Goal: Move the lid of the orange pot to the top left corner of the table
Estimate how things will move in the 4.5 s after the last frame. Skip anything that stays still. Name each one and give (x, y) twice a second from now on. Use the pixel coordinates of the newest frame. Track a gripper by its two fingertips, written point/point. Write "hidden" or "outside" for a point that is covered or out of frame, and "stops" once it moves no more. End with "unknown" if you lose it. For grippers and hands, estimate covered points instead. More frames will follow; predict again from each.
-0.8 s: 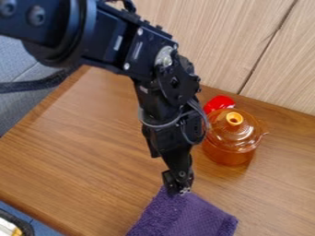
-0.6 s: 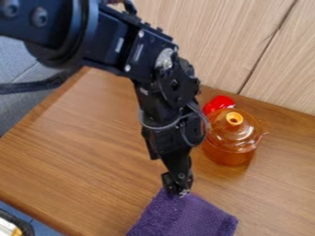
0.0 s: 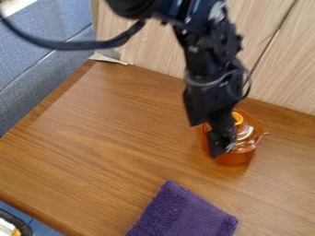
orange transparent pot lid: (233, 130) (233, 130) (233, 130) (234, 130) (233, 132) (218, 124) (172, 100) (159, 97) (147, 95) (134, 93)
orange transparent pot: (231, 138) (231, 138) (231, 138) (232, 138) (231, 140) (227, 146) stops
black robot gripper: (194, 125)/(214, 157) (221, 109)/(240, 137) (225, 112)/(243, 138) (233, 113)/(243, 129) (233, 114)/(243, 130) (215, 105)/(225, 122) (170, 81)/(181, 96) (155, 81)/(168, 95) (140, 81)/(156, 93) (126, 80)/(144, 91)

